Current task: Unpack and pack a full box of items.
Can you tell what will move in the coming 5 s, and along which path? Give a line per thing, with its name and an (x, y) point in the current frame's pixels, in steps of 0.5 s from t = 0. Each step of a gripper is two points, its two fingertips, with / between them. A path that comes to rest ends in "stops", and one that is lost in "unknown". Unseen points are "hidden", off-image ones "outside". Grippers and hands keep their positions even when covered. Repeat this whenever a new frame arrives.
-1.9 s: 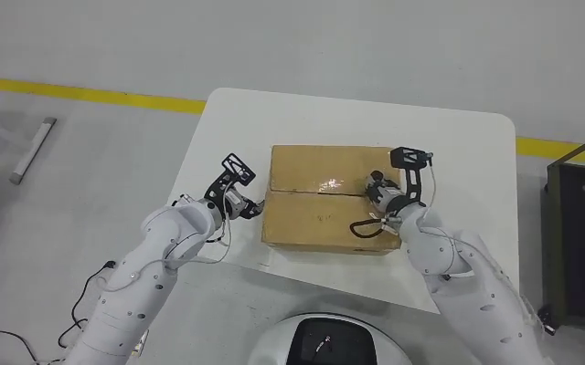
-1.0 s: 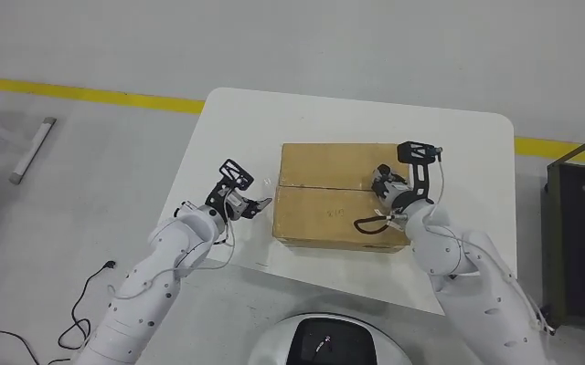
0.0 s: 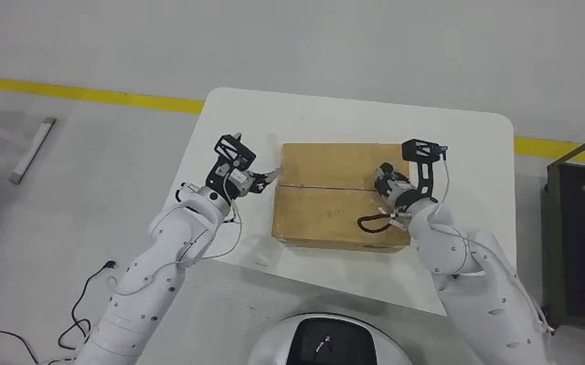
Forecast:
clear tape strip: (279, 176) (283, 175) (288, 176) (292, 180) (295, 183) (293, 183) (285, 179) (279, 175) (282, 175) (296, 180) (307, 182)
robot's left gripper: (236, 135)/(283, 172) (257, 135)/(303, 177) (219, 119)/(272, 153) (166, 140)/(223, 170) (154, 154)/(211, 182) (157, 155)/(212, 185) (160, 157)/(214, 186) (162, 161)/(214, 189) (155, 162)/(208, 189) (161, 159)/(212, 187) (163, 160)/(214, 189)
robot's right gripper: (375, 171)/(375, 171) (397, 167)/(398, 167) (381, 159)/(415, 168) (320, 197)/(365, 174) (287, 201)/(335, 180) (302, 184)/(310, 182) (287, 175)/(287, 175) (274, 162)/(274, 162) (272, 165)/(272, 165) (312, 183)/(312, 183) (322, 184)/(322, 184)

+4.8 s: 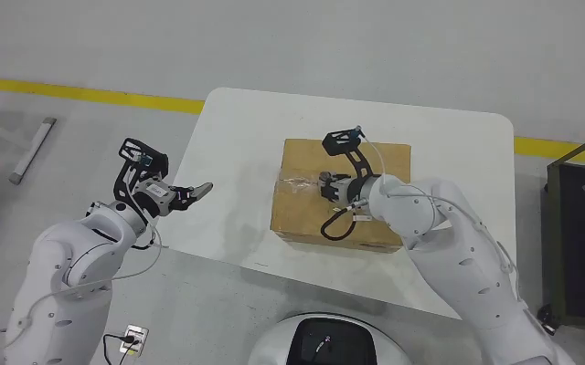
clear tape strip: (305, 182) (310, 182) (314, 181) (316, 180) stops
robot's left gripper: (163, 160)/(214, 188) (164, 161)/(215, 191) (163, 162)/(214, 192) (162, 160)/(214, 190) (161, 159)/(213, 188) (162, 159)/(214, 188) (163, 159)/(214, 188) (163, 159)/(214, 188) (160, 160)/(211, 188) (166, 160)/(217, 190) (149, 146)/(206, 169)
robot's right gripper: (317, 185)/(317, 185) (325, 179)/(326, 179) (333, 183)/(334, 183) (336, 182)/(336, 182) (329, 180)/(347, 178) (341, 182)/(360, 180) (356, 175)/(400, 173) (327, 170)/(357, 167) (337, 180)/(337, 180) (372, 165)/(372, 165) (496, 161)/(496, 161)

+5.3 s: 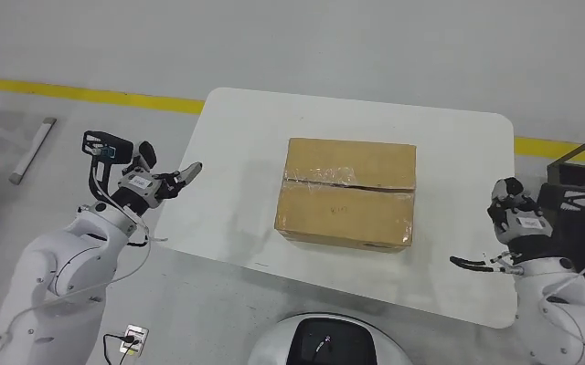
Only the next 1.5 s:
robot's right gripper: (496, 181)/(497, 181) (485, 191)/(485, 191) (513, 201)/(521, 201) (499, 202)/(536, 202)

